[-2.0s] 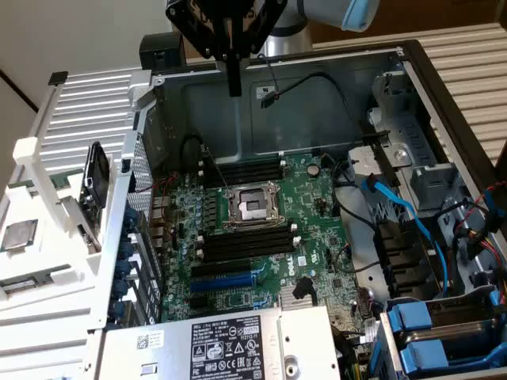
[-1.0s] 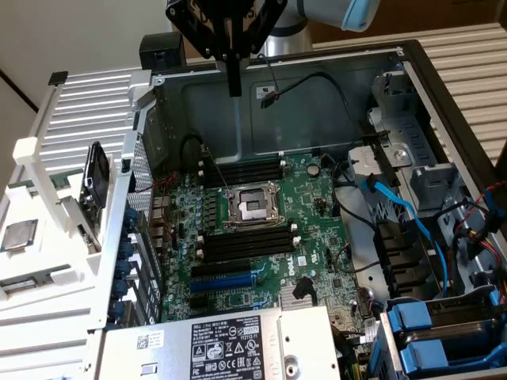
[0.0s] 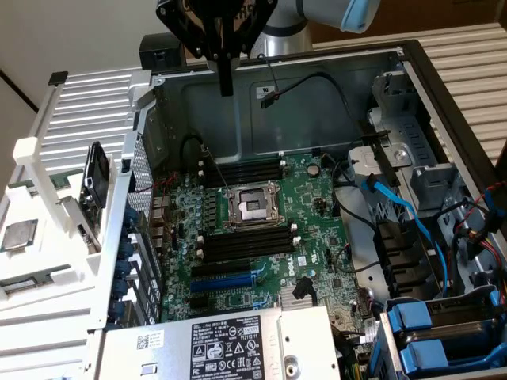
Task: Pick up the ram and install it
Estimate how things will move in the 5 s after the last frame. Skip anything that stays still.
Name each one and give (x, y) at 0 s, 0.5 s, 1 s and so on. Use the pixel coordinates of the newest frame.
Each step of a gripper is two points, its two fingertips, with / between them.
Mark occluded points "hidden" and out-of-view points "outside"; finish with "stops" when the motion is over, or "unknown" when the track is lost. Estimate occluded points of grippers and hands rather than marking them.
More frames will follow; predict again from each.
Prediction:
black two-finger gripper: (227, 95)/(227, 92) (212, 96)/(212, 93) (196, 98)/(197, 94) (179, 99)/(181, 96) (161, 101)/(163, 98) (140, 104)/(142, 100) (118, 107)/(120, 103) (97, 109)/(99, 105) (78, 112)/(81, 108) (59, 115)/(62, 111) (38, 118)/(42, 114)

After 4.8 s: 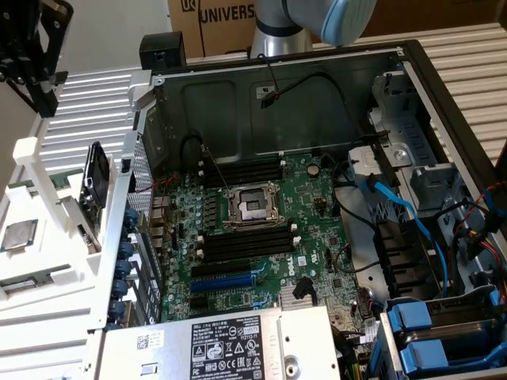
black two-finger gripper: (48, 116)/(51, 112) (25, 120)/(29, 116) outside outside outside outside outside outside outside outside outside

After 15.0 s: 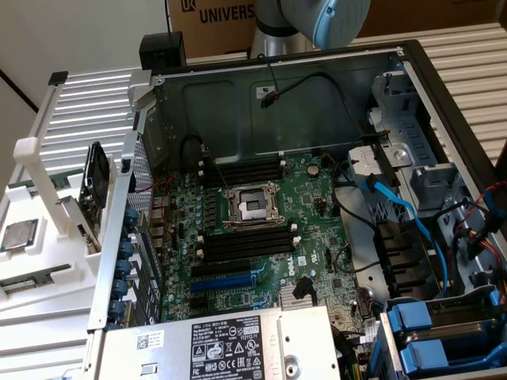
black two-finger gripper: outside outside outside outside outside (1, 230)/(3, 224) (5, 239)/(7, 233) (8, 246)/(11, 240) (12, 253)/(15, 246) (13, 256)/(16, 249) (14, 259)/(17, 252)

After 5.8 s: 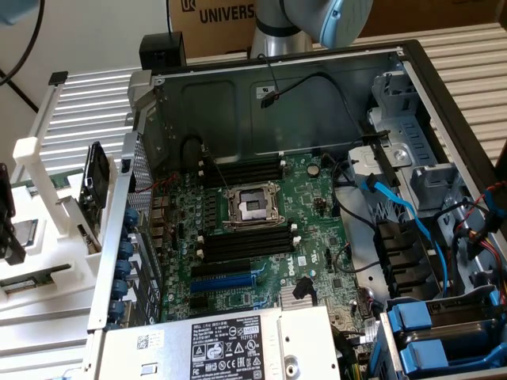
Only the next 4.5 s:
black two-finger gripper: (16, 264)/(19, 257) (15, 267)/(20, 254) (16, 270)/(21, 255) (17, 275)/(23, 259) (20, 277)/(25, 262) (22, 279)/(27, 264) (24, 282)/(28, 267) (26, 284)/(30, 270) stops

